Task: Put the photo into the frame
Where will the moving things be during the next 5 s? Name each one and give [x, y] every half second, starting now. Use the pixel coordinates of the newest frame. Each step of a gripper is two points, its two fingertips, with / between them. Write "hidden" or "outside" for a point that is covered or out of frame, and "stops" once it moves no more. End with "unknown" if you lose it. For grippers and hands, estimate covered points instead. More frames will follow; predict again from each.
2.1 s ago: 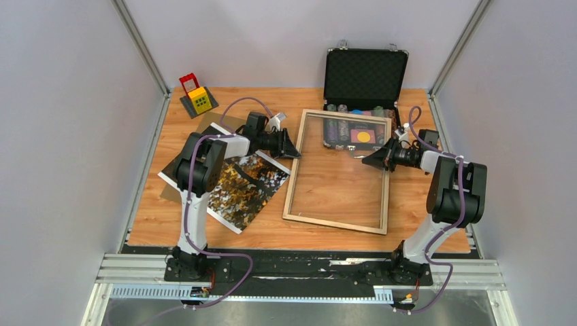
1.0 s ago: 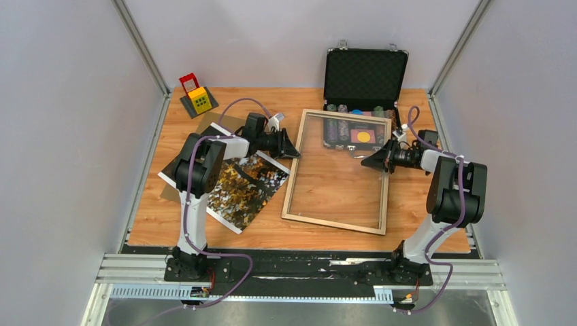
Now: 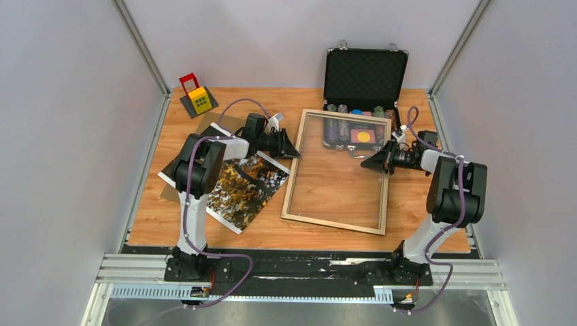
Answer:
robot's right gripper: [360, 164]/[360, 164] [360, 164]/[360, 164] [360, 166]/[360, 166] [359, 165]/[359, 165] [360, 165]/[360, 165] [360, 167]/[360, 167] [359, 165]/[362, 169] [359, 162]/[364, 169] [361, 161]/[368, 169] [364, 163]/[373, 171] [369, 161]/[381, 167]

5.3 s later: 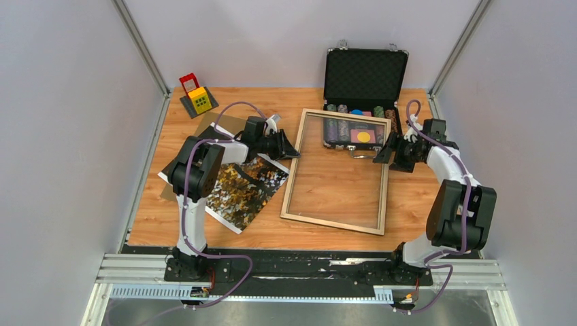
robot's left gripper: [296, 158]/[300, 156] [296, 158]/[300, 156] [295, 158]/[299, 156] [295, 158]/[299, 156] [298, 160]/[302, 158] [297, 165]/[306, 161] [293, 162]/[308, 159] [262, 135]/[282, 139] [207, 141]/[232, 154] [189, 164]/[214, 172] [171, 171]/[195, 168]
robot's right gripper: [374, 161]/[388, 167] [376, 165]/[388, 170] [381, 169]/[384, 171] [382, 166]/[384, 167] [385, 161]/[387, 162] [383, 160]/[391, 163] [383, 151]/[395, 155] [342, 147]/[358, 145] [286, 144]/[300, 132] [264, 144]/[277, 131] [264, 157]/[276, 146]

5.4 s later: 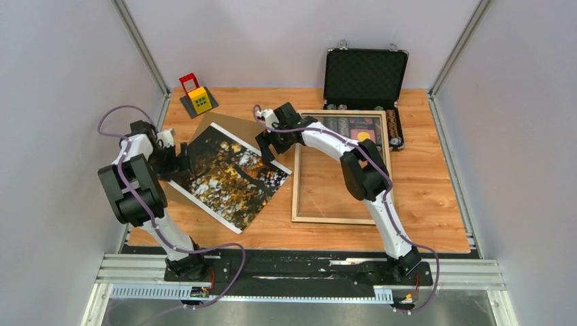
autumn leaves photo: [225, 175] [225, 175] [226, 176] [225, 175] [225, 174] [228, 175] [231, 178] [234, 177] [238, 174] [243, 161] [261, 114]
brown backing board: [221, 162] [221, 162] [222, 162] [226, 161] [230, 161] [231, 160] [233, 160] stops
robot's left gripper: [171, 180]/[193, 175] [174, 186]/[195, 181] [175, 186]/[196, 180] [179, 181]/[200, 177] [180, 179]/[202, 175] [182, 178]/[203, 174] [183, 177]/[204, 174] [186, 176]/[206, 174] [189, 175]/[209, 173] [188, 161]/[208, 158] [202, 119]/[222, 117]
robot's right gripper: [265, 159]/[278, 149] [264, 159]/[276, 150] [261, 166]/[271, 160] [262, 171]/[270, 168] [260, 166]/[267, 166] [261, 164]/[265, 166] [261, 163]/[262, 165] [258, 164]/[262, 165] [258, 168]/[258, 168] [260, 149]/[260, 149] [280, 102]/[280, 102]

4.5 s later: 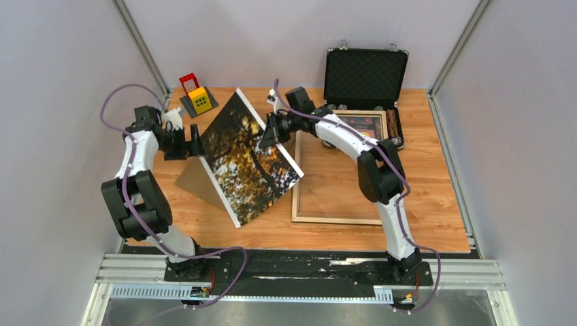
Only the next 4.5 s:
autumn leaves photo: [243, 159] [262, 111] [281, 64] [283, 112] [286, 144] [286, 145] [285, 144] [285, 144] [283, 144] [292, 147]
robot's left gripper: [188, 158]/[208, 155] [203, 118]/[223, 117] [231, 110]/[245, 109] [235, 111]/[247, 101] [226, 138]/[236, 121] [235, 142]/[243, 124] [245, 143]/[250, 131] [253, 142]/[254, 138] [255, 135]/[255, 135] [262, 127]/[262, 127]
robot's right gripper: [260, 147]/[260, 147] [282, 100]/[282, 100] [308, 82]/[308, 82] [272, 126]/[272, 126] [265, 142]/[265, 142] [259, 150]/[259, 150] [257, 151]/[257, 151] [257, 153]/[257, 153] [251, 163]/[259, 147] [261, 140]/[278, 120]

